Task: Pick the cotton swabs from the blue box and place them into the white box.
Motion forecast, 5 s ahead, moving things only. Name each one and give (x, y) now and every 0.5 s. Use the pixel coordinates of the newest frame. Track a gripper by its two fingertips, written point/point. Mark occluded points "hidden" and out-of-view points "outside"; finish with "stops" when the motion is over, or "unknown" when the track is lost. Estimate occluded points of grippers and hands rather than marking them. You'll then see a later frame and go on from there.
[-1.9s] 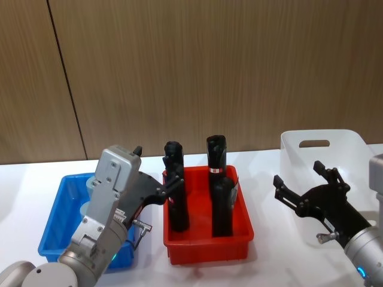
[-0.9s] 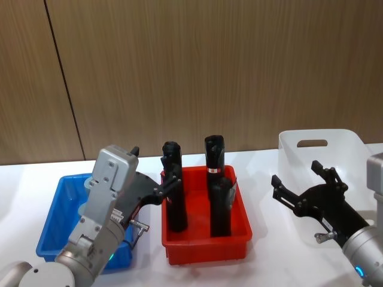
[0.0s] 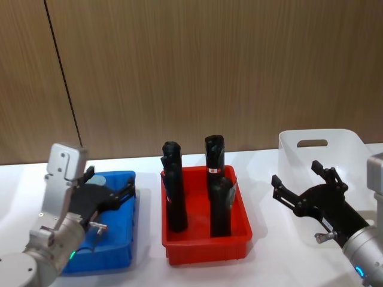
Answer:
cotton swab jar with blue lid: hidden (95, 222) (93, 222) (92, 222) (92, 222) (92, 219) (93, 206) (103, 186) (120, 171) (142, 170) (163, 179)
robot's left gripper: (93, 173)/(130, 183) (71, 195)/(106, 199) (68, 209)/(102, 210) (72, 215)/(105, 215) (76, 214)/(107, 215) (82, 211)/(104, 212) (80, 197)/(102, 199) (89, 174)/(112, 179) (109, 159)/(130, 168) (133, 154)/(151, 167) (155, 161)/(170, 177)

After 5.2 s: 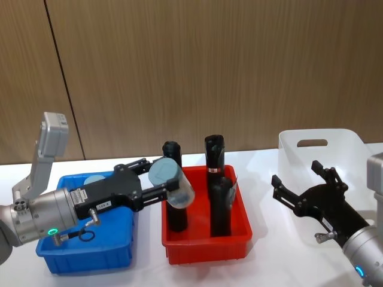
cotton swab jar with blue lid: (172, 183) (178, 188) stops
robot's left gripper: (164, 166)/(176, 184) (170, 170)/(181, 188) stops
robot's right gripper: (275, 177)/(314, 163) (275, 177)/(314, 163) (272, 176)/(310, 162) (258, 177)/(293, 157) (235, 185)/(264, 158) (205, 201)/(229, 170) (192, 200)/(214, 170) (183, 205)/(204, 175) (176, 211)/(196, 179) (172, 206)/(193, 175) (171, 205)/(186, 182)

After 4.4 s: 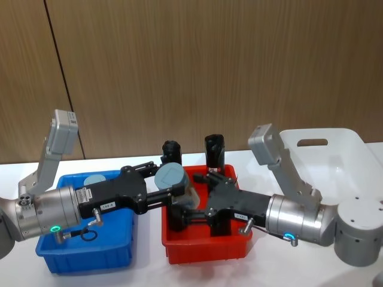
cotton swab jar with blue lid: (177, 188) (178, 187) (178, 187) (196, 176) (219, 164) (241, 151) (289, 133) (326, 138) (332, 191) (339, 190) (339, 190)
robot's left gripper: (171, 170)/(182, 189) (171, 170)/(182, 189) (169, 168)/(183, 192) (167, 166)/(184, 194) (167, 166)/(184, 194) (167, 166)/(184, 194) (167, 166)/(184, 194) (167, 166)/(184, 194) (167, 166)/(184, 194) (167, 166)/(184, 194) (168, 167)/(190, 193)
robot's right gripper: (173, 206)/(194, 175) (171, 205)/(188, 179) (172, 207)/(185, 186) (175, 206)/(188, 185) (193, 195)/(207, 176) (234, 169)/(250, 154) (280, 149)/(298, 137) (319, 151)/(339, 141) (329, 160)/(360, 147) (329, 161)/(359, 148) (312, 166)/(344, 152)

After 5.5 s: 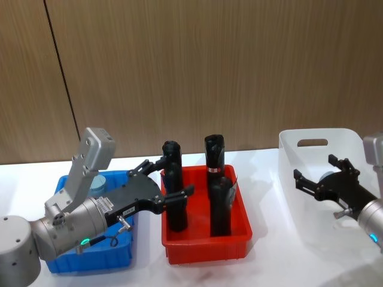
robot's left gripper: (165, 165)/(191, 190) (159, 162)/(190, 185) (152, 158)/(186, 180) (142, 154)/(180, 173) (138, 153)/(177, 170) stops
robot's right gripper: (296, 171)/(329, 157) (283, 175)/(319, 160) (275, 176)/(314, 162) (275, 177)/(314, 163) (275, 177)/(314, 163) (275, 177)/(314, 163) (272, 182)/(309, 168) (260, 196)/(293, 179) (245, 203)/(274, 183) (231, 201)/(258, 181) (220, 199)/(246, 179)

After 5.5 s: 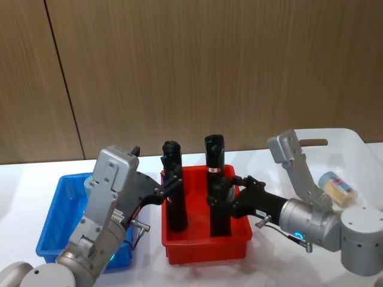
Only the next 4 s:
black garbage bag roll: (221, 209) (221, 209) (218, 209) (220, 196) (242, 154) (283, 130) (318, 124) (328, 154) (321, 174)
robot's right gripper: (207, 197)/(233, 178) (202, 193)/(225, 176) (204, 188)/(218, 178) (208, 170)/(222, 161) (231, 128)/(247, 119) (274, 98)/(292, 90) (313, 97)/(331, 90) (324, 111)/(348, 104) (323, 118)/(356, 109)

